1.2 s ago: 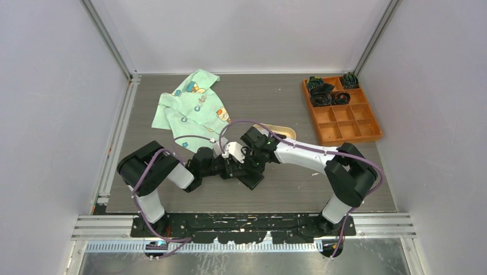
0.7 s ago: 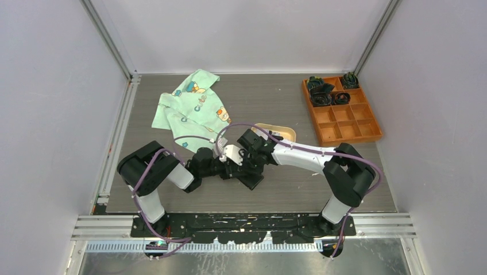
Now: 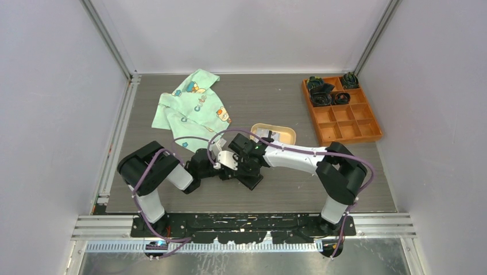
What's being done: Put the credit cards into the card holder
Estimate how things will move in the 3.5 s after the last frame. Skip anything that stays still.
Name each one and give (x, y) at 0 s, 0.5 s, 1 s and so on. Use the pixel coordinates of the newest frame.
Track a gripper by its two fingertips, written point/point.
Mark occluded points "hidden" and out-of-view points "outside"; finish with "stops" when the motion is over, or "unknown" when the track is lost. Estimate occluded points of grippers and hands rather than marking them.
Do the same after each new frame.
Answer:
robot's left gripper: (246, 173)/(246, 173) (244, 172)/(244, 172) (221, 152)/(231, 156) (195, 140)/(210, 149) (190, 144)/(205, 153) (190, 146)/(206, 156) (198, 143)/(214, 153) (199, 143)/(214, 153)
robot's right gripper: (249, 174)/(249, 174) (251, 175)/(252, 169) (268, 148)/(279, 130) (296, 105)/(320, 94) (308, 97)/(335, 95) (304, 101)/(328, 99) (305, 103)/(328, 102) (307, 104)/(330, 103)

